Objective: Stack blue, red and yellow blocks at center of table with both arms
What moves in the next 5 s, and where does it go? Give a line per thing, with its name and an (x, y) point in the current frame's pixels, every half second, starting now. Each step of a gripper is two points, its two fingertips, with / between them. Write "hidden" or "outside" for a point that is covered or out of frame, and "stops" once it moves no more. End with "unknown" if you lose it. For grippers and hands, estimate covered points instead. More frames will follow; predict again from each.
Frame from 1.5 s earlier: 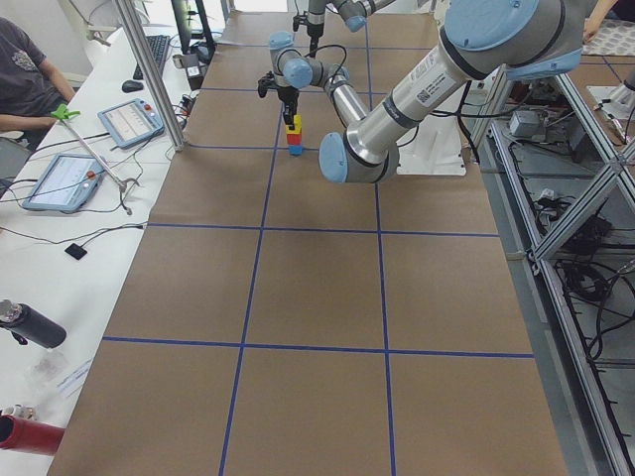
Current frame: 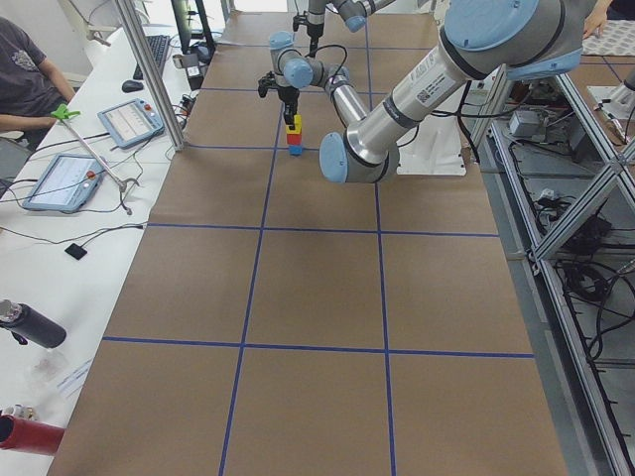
robot's left gripper: (293, 131)/(295, 122) (293, 131)/(295, 122) (293, 131)/(296, 123) (293, 132)/(296, 119) (293, 128)/(297, 113) (292, 151)/(298, 135) (280, 205)/(291, 186) (261, 266)/(274, 241) (251, 303)/(266, 275) (260, 320)/(273, 289) (271, 329)/(282, 296)
robot's right gripper: (313, 65)/(315, 55) (313, 65)/(315, 55) (313, 65)/(315, 55) (313, 65)/(315, 55) (313, 65)/(315, 55) (312, 60)/(314, 50) (310, 50)/(311, 41) (306, 32)/(307, 26) (305, 24)/(307, 18) (309, 25)/(310, 18) (312, 25)/(312, 18)

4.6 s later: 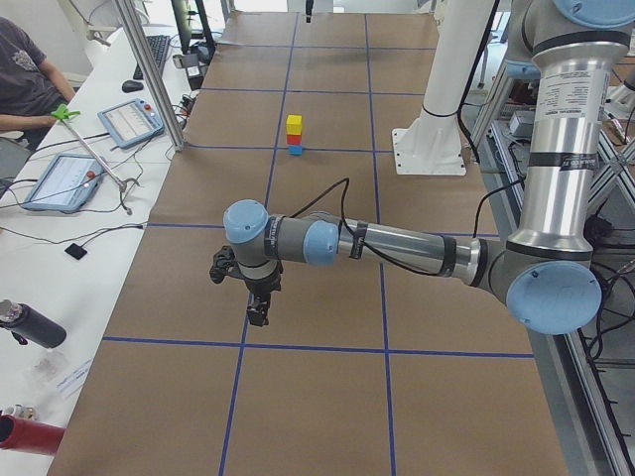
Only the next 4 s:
robot's left gripper: (264, 322)/(276, 291) (271, 330)/(282, 297) (270, 337)/(281, 304) (263, 341)/(274, 308) (264, 343)/(275, 310) (266, 343)/(276, 309) (273, 338)/(280, 304) stops
robot's right gripper: (309, 25)/(310, 18) (313, 24)/(312, 17) (313, 23)/(313, 15) (318, 20)/(319, 11) stops

